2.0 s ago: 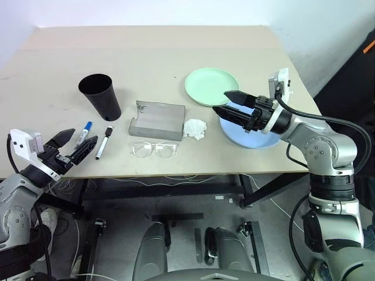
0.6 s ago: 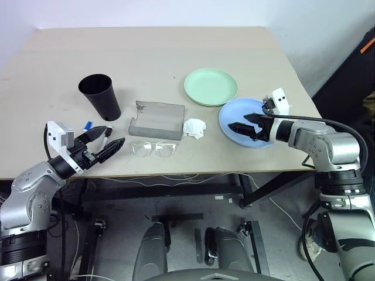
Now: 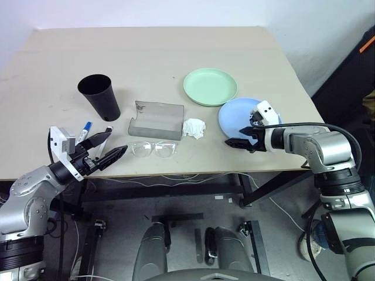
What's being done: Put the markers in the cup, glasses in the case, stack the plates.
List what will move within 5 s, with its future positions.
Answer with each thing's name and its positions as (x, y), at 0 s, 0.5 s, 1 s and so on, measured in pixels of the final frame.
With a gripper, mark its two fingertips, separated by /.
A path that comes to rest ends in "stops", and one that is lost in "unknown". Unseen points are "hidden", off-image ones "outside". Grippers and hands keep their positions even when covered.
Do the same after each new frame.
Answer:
blue plate: (250, 122) (249, 122) (248, 116) (239, 77) (218, 63) (206, 80) (200, 86) (199, 82) stops
crumpled white tissue: (194, 128) (193, 128) (191, 125) (187, 125) (186, 125) (186, 125) (186, 125) (185, 125) (185, 125) (185, 124) (190, 112)
clear-framed glasses: (154, 149) (153, 149) (151, 146) (147, 147) stops
gray glasses case: (157, 121) (156, 121) (155, 119) (150, 119) stops
left gripper: (111, 133)/(128, 146) (117, 137)/(132, 155) (120, 132)/(135, 152) (118, 131)/(135, 149) (115, 131)/(133, 149) (109, 136)/(128, 153) (107, 136)/(127, 153) (110, 126)/(131, 143) (111, 126)/(131, 142) (107, 136)/(125, 152) (106, 133)/(126, 149)
right gripper: (239, 131)/(224, 142) (235, 131)/(226, 140) (234, 128)/(230, 132) (226, 89)/(222, 93) (204, 74)/(200, 78) (185, 84)/(182, 89) (180, 89)/(175, 96) (203, 83)/(186, 93) (190, 114)/(176, 122) (189, 119)/(180, 128) (192, 111)/(186, 116)

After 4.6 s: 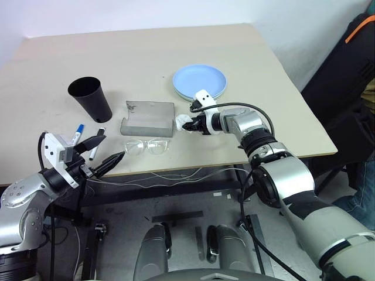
blue plate: (200, 81) (200, 82) (200, 83) (198, 86) (195, 91) (188, 90) (190, 87) (189, 85) (192, 85) stops
crumpled white tissue: (186, 123) (191, 109) (196, 96) (200, 87) (199, 88) (198, 95) (200, 91) (198, 90) (200, 90) stops
clear-framed glasses: (146, 147) (146, 148) (146, 149) (144, 155) (140, 165) (137, 162) (139, 155) stops
gray glasses case: (148, 119) (148, 120) (149, 121) (146, 126) (142, 134) (138, 132) (140, 126) stops
left gripper: (107, 136)/(125, 152) (106, 133)/(126, 148) (106, 130)/(127, 144) (105, 131)/(126, 145) (102, 135)/(122, 149) (99, 136)/(119, 151) (98, 133)/(118, 147) (92, 135)/(113, 148) (86, 150)/(104, 163) stops
right gripper: (187, 121)/(182, 126) (193, 109)/(187, 114) (198, 96)/(192, 101) (201, 88)/(196, 92) (200, 88)/(195, 92) (199, 89)/(191, 97) (189, 87)/(179, 96) (161, 117)/(154, 129) (136, 137)/(131, 153) (134, 142)/(132, 154) (135, 147)/(137, 153)

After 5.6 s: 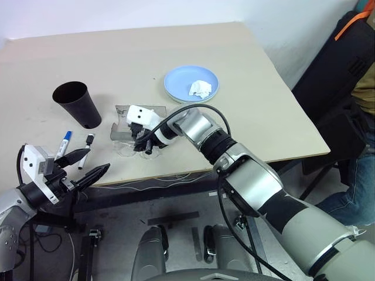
clear-framed glasses: (138, 150) (135, 129) (130, 112) (134, 124) (136, 127) stops
left gripper: (90, 149)/(110, 164) (91, 149)/(111, 163) (92, 148)/(112, 162) (92, 150)/(112, 164) (90, 151)/(111, 165) (90, 151)/(111, 164) (89, 148)/(110, 162) (88, 149)/(109, 162) (85, 153)/(108, 165) (83, 152)/(106, 164) (86, 148)/(109, 161)
right gripper: (134, 145)/(134, 150) (133, 126)/(132, 130) (129, 109)/(128, 114) (131, 121)/(131, 125) (134, 123)/(133, 131) (130, 113)/(127, 126) (135, 99)/(128, 109) (155, 99)/(151, 105) (160, 104)/(156, 108) (154, 108)/(149, 113) (148, 120)/(142, 128)

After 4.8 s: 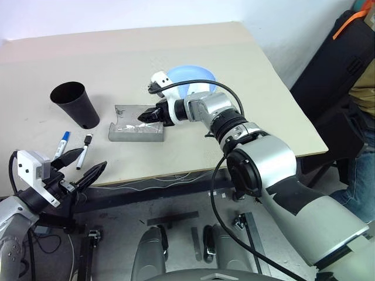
clear-framed glasses: (138, 128) (137, 128) (137, 129) (139, 130) (139, 133) (141, 137) (143, 141) (146, 144) stops
gray glasses case: (138, 124) (137, 124) (138, 124) (142, 125) (142, 127) (143, 130) (145, 135) stops
left gripper: (84, 148)/(107, 162) (90, 148)/(112, 161) (90, 149)/(112, 162) (91, 150)/(112, 163) (91, 150)/(112, 163) (91, 150)/(113, 163) (91, 151)/(113, 163) (92, 151)/(113, 163) (92, 151)/(114, 164) (93, 149)/(114, 162) (92, 148)/(113, 160)
right gripper: (144, 112)/(138, 118) (154, 131)/(149, 142) (155, 134)/(152, 140) (157, 137)/(155, 142) (159, 139)/(158, 144) (162, 142)/(160, 146) (165, 145)/(163, 150) (169, 148)/(167, 153) (168, 144)/(166, 153) (164, 121)/(159, 133) (166, 92)/(155, 105)

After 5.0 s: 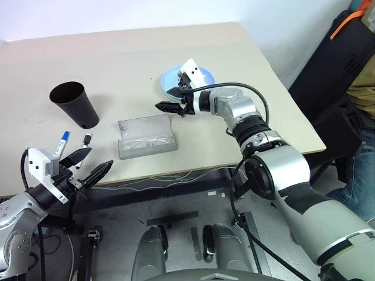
clear-framed glasses: (147, 143) (146, 143) (145, 144) (140, 145) (134, 146) (134, 144) (134, 140) (134, 142) stops
gray glasses case: (146, 136) (145, 136) (144, 138) (140, 138) (135, 136) (133, 132) (135, 133) (136, 138) stops
left gripper: (92, 148)/(113, 160) (100, 143)/(120, 155) (96, 150)/(117, 162) (96, 150)/(117, 162) (96, 148)/(117, 160) stops
right gripper: (166, 92)/(155, 105) (170, 109)/(158, 119) (164, 116)/(156, 123) (160, 118)/(157, 122) (159, 118)/(156, 121) (156, 112)/(154, 116) (155, 116)/(154, 122) (153, 124)/(152, 139) (156, 103)/(149, 122) (166, 109)/(164, 111) (160, 111)/(159, 113)

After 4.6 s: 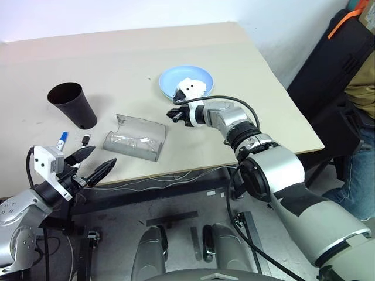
blue plate: (187, 83) (184, 88) (182, 93) (182, 94) (183, 101) (175, 103) (173, 100) (172, 96) (171, 92) (173, 90) (173, 89)
crumpled white tissue: (196, 88) (193, 93) (190, 97) (190, 99) (191, 105) (183, 107) (181, 103) (180, 100) (180, 96) (182, 95) (183, 94)
clear-framed glasses: (134, 142) (133, 144) (132, 145) (133, 146) (134, 149) (127, 154) (124, 153) (122, 151) (120, 149) stops
gray glasses case: (136, 138) (135, 139) (135, 141) (136, 142) (136, 145) (129, 150) (126, 148) (124, 147) stops
left gripper: (96, 146)/(117, 158) (96, 148)/(116, 159) (96, 149)/(116, 160) (96, 146)/(117, 157) (96, 146)/(117, 157) (91, 159)/(113, 169) (92, 159)/(115, 169) stops
right gripper: (168, 112)/(166, 114) (158, 111)/(157, 113) (149, 109)/(147, 112) (155, 116)/(154, 118) (172, 122)/(171, 124) (176, 122)/(175, 124) (166, 123)/(165, 125) (156, 125)/(154, 128) (146, 129)/(145, 131) (144, 133)/(142, 136) (134, 136)/(132, 139)

